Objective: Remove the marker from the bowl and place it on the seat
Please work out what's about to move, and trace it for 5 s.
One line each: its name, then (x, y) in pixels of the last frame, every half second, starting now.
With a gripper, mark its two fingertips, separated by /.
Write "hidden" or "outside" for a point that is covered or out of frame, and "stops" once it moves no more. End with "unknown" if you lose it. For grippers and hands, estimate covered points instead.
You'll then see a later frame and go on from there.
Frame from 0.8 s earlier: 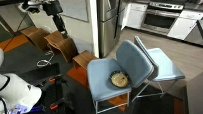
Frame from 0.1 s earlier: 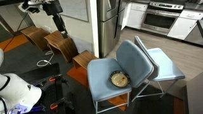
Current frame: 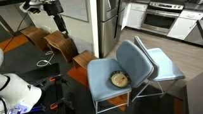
gripper: (68, 37)/(67, 34) (88, 45)/(83, 40) (109, 57)/(101, 53) (114, 64)/(106, 60) (116, 72)/(109, 67) (119, 76)/(111, 72) (119, 76)/(111, 72) (120, 80)/(112, 75) (122, 82)/(116, 78) (121, 84)/(117, 81) (121, 82)/(120, 82)

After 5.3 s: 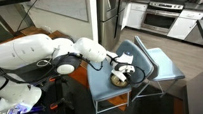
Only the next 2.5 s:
orange marker: (121, 80) (120, 75) (112, 73) (109, 74) (106, 75) (103, 75)
gripper: (121, 82)/(120, 81) (120, 77)/(119, 77) (112, 74)/(112, 74) (106, 74)/(106, 73) (102, 73)/(102, 73) (105, 73)/(101, 71)

